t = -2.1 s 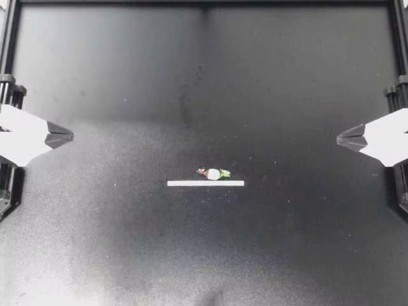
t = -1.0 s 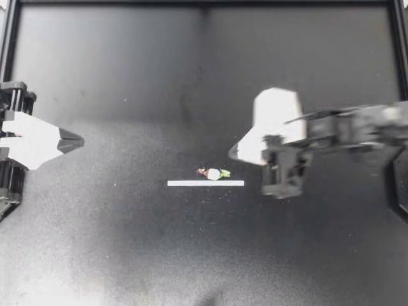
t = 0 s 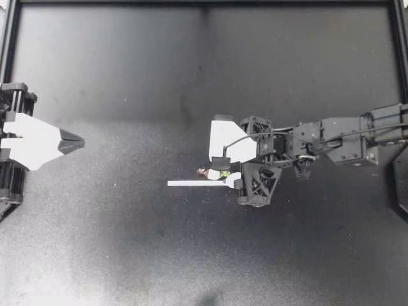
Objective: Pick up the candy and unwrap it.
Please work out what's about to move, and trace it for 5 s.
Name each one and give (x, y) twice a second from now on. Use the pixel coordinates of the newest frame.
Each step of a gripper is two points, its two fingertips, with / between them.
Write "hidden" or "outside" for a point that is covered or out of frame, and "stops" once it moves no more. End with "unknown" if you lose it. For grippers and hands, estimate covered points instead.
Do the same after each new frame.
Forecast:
wrapped candy: (214, 173) (214, 173) (207, 173) (200, 172) (198, 170) (196, 168) (194, 166) (193, 164) (192, 162) (191, 164) (190, 160)
robot's left gripper: (74, 141)/(74, 143) (74, 142)/(74, 144) (80, 145)/(80, 146) (111, 151)/(111, 154) (153, 139)/(152, 176) (167, 143)/(166, 180) (172, 145)/(170, 182) (174, 162)/(174, 164) (165, 160)/(165, 160) (169, 159)/(169, 159) (166, 145)/(166, 145)
robot's right gripper: (226, 184)/(228, 154) (225, 182)/(227, 156) (225, 168)/(225, 168) (218, 166)/(218, 166) (222, 172)/(222, 172) (217, 168)/(217, 168) (215, 166)/(215, 166) (214, 166)/(214, 166) (221, 163)/(221, 163) (221, 157)/(221, 157) (216, 172)/(218, 138)

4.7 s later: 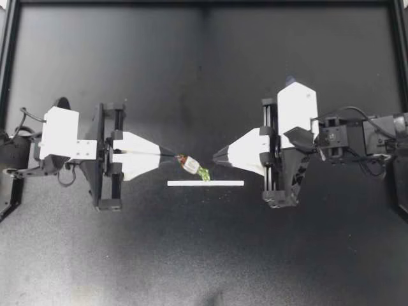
wrapped candy: (191, 165) (190, 156) (190, 151) (193, 146) (194, 144) (193, 144) (192, 140) (190, 143) (189, 149) stops
robot's left gripper: (168, 155)/(168, 155) (166, 144)/(166, 144) (166, 144)/(166, 144) (164, 145)/(164, 145) (172, 144)/(172, 144) (166, 144)/(166, 144) (167, 143)/(167, 143) (166, 148)/(166, 148) stops
robot's right gripper: (220, 156)/(220, 155) (209, 176)/(212, 138) (204, 164)/(206, 144) (219, 152)/(219, 152) (211, 151)/(211, 151) (216, 148)/(216, 148) (209, 154)/(211, 141) (209, 162)/(206, 116) (200, 166)/(197, 119) (193, 168)/(190, 122) (193, 158)/(192, 128)

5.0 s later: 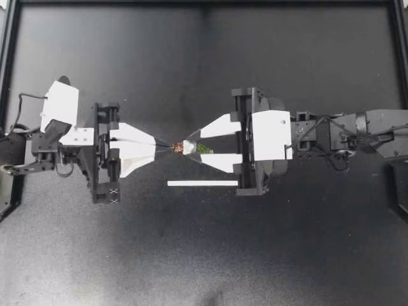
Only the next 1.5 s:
robot's left gripper: (163, 148)/(163, 148) (162, 149)/(162, 149) (159, 134)/(162, 166) (171, 133)/(175, 166)
robot's right gripper: (193, 158)/(192, 128) (193, 146)/(193, 144) (192, 145)/(192, 143) (190, 144)/(190, 143)

